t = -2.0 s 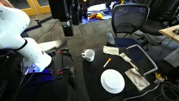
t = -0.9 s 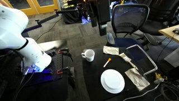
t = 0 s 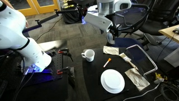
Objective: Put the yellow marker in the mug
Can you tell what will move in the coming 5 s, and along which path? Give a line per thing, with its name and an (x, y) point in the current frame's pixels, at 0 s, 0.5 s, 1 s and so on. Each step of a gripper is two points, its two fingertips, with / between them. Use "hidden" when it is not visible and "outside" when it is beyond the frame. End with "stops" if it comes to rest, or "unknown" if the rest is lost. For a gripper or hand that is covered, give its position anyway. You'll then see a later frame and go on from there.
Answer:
marker with orange cap: (107, 63) (107, 63) (107, 63) (107, 63) (107, 63) (107, 63) (107, 63) (107, 63) (107, 63) (108, 62) (109, 59)
gripper: (114, 39)/(103, 34) (113, 40)/(103, 35) (113, 42)/(102, 37) (112, 48)/(103, 43) (112, 58)/(104, 52) (112, 61)/(104, 55) (111, 60)/(104, 55) (112, 61)/(104, 56) (112, 62)/(105, 57) (110, 62)/(107, 59) (109, 61)/(108, 61)

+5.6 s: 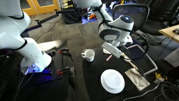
marker with orange cap: (110, 56) (109, 47) (107, 43) hidden (96, 43) (94, 45) (90, 47) (90, 47) (91, 47) (90, 48) (89, 53)
gripper: (113, 55)/(112, 55) (112, 45)/(111, 45) (108, 39)/(107, 39) (101, 43)/(100, 43) (97, 41)/(96, 41) (94, 42)/(93, 42) (90, 43)/(89, 43) (90, 43)/(89, 43) (92, 42)/(91, 43) (90, 46)/(89, 46) (91, 46)/(86, 48)

